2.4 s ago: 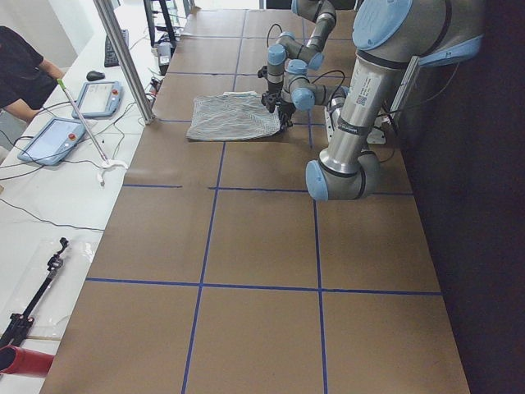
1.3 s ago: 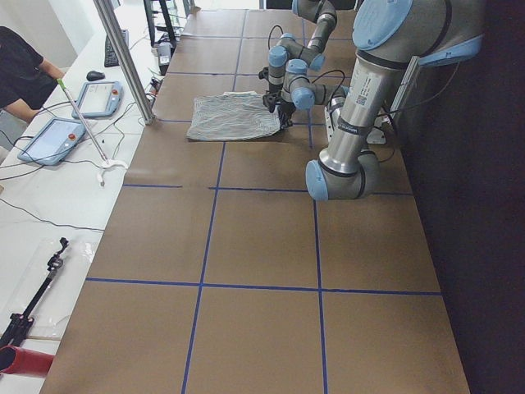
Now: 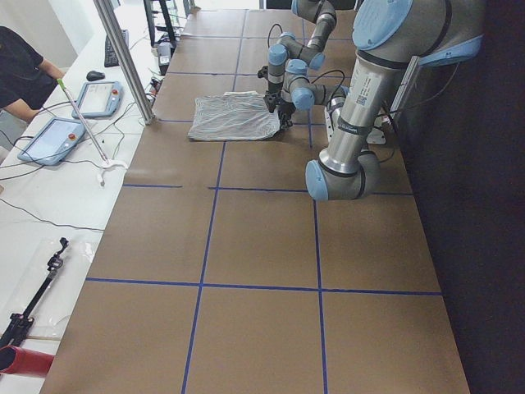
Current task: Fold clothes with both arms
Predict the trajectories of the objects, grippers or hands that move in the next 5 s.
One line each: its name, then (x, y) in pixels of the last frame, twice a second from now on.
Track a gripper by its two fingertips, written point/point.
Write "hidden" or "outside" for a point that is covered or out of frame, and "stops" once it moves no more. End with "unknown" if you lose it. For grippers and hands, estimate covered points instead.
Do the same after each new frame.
striped shirt: (235, 117) (242, 118) (249, 119) (250, 120) (248, 121) (245, 122) (239, 122) (234, 122) stops
robot's left gripper: (282, 131)/(282, 131) (283, 129)/(283, 129) (296, 123)/(296, 123) (301, 119)/(301, 119) (286, 121)/(286, 121) (271, 123)/(270, 122) (230, 132)/(230, 131) (214, 143)/(211, 131) (223, 137)/(219, 121) (237, 129)/(233, 115) (238, 128)/(235, 115)
robot's right gripper: (276, 108)/(276, 108) (275, 105)/(276, 105) (287, 104)/(288, 103) (290, 104)/(291, 104) (275, 104)/(276, 104) (262, 104)/(262, 104) (226, 106)/(227, 105) (205, 101)/(213, 96) (198, 88)/(207, 81) (196, 80)/(205, 72) (196, 79)/(204, 72)

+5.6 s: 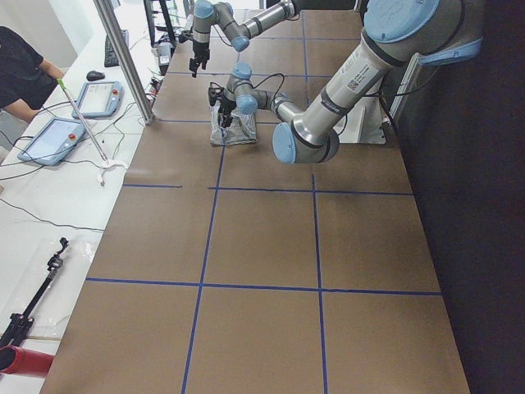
robot's left gripper: (226, 129)/(224, 115) (204, 130)/(203, 115) (186, 127)/(187, 111) (183, 143)/(187, 126) (170, 181)/(181, 163) (174, 230)/(190, 209) (199, 259)/(213, 234) (212, 272)/(224, 246) (213, 274)/(226, 248) stops
robot's right gripper: (196, 79)/(205, 72) (196, 79)/(204, 71) (196, 72)/(203, 65) (206, 47)/(210, 40) (230, 22)/(229, 14) (250, 7)/(250, 2) (261, 5)/outside (258, 11)/(259, 4) (256, 16)/(257, 10) stops

